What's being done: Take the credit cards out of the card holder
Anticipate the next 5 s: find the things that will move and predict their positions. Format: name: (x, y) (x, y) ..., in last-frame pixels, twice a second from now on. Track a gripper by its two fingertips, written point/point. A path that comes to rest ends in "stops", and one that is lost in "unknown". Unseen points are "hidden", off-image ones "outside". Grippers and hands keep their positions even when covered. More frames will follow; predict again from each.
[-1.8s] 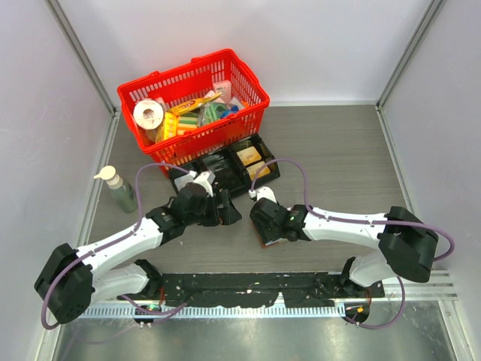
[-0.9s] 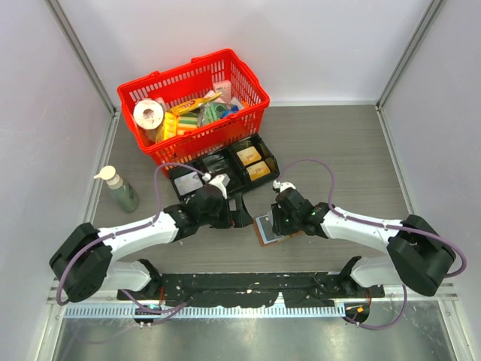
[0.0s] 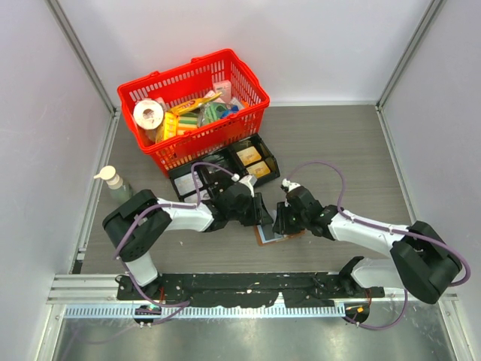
brown card holder: (279, 227) (279, 227) (279, 227) (279, 227) (277, 227) (267, 226) stops
black credit card: (271, 229) (271, 229) (271, 229) (271, 229) (269, 228) (260, 226) stops
robot's left gripper: (266, 221)/(272, 221) (266, 222)/(272, 221) (262, 223)/(269, 222) (260, 221)/(265, 221) (231, 209)/(251, 209) (224, 207)/(244, 208) (232, 213)/(250, 213) (246, 219)/(255, 219) (248, 226)/(250, 226) stops
robot's right gripper: (274, 230)/(280, 229) (295, 218)/(305, 218) (280, 213)/(291, 212) (272, 215)/(289, 212) (272, 224)/(284, 223) (266, 226)/(273, 226) (262, 221)/(268, 221) (265, 225)/(269, 225) (265, 230)/(268, 230) (268, 230)/(269, 230) (269, 229)/(270, 229)

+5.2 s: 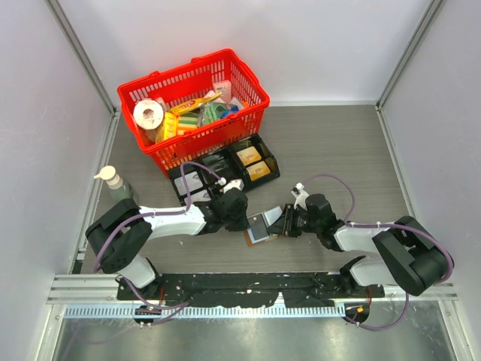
black credit card: (258, 226) (258, 226) (259, 226) (261, 226) (262, 226) (262, 226) (263, 226) (266, 225) (267, 224) (279, 212) (290, 200)
robot's left gripper: (248, 226)/(248, 226) (248, 226)/(248, 226) (249, 226)/(249, 226) (249, 227)/(257, 226) (254, 227)/(255, 227) (255, 227)/(255, 227) (255, 227)/(255, 227) (255, 227)/(255, 227) (255, 227)/(255, 227) (255, 227)/(255, 227) (244, 216)/(263, 218)
robot's right gripper: (268, 230)/(270, 230) (266, 230)/(266, 230) (270, 228)/(270, 228) (270, 229)/(270, 229) (269, 229)/(270, 229) (266, 224)/(268, 225) (268, 221)/(269, 222) (272, 221)/(273, 222) (271, 223)/(271, 224) (283, 214)/(283, 214) (297, 195)/(297, 195)

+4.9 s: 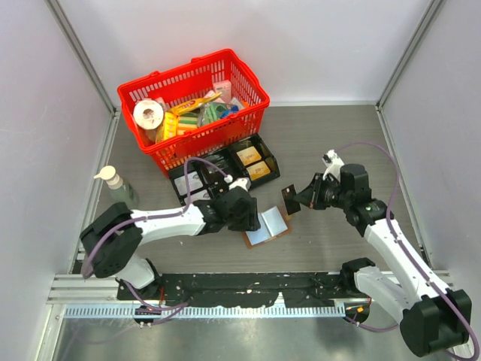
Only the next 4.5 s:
black credit card: (291, 199) (286, 204) (278, 210) (258, 205) (215, 174) (223, 180) stops
robot's left gripper: (247, 224)/(259, 225) (246, 186)/(265, 198) (266, 209)/(272, 221) (257, 202)/(257, 202) (220, 174)/(220, 174) (228, 174)/(229, 173) (207, 176)/(227, 165) (150, 173)/(173, 158) (101, 207)/(126, 194) (102, 209)/(129, 195)
robot's right gripper: (295, 198)/(295, 198) (291, 199)/(292, 199) (282, 217)/(282, 217) (280, 210)/(286, 201) (288, 194)/(309, 188) (303, 186)/(327, 183) (317, 184)/(342, 185) (349, 183)/(379, 192) (373, 187)/(402, 202) (373, 186)/(401, 201)

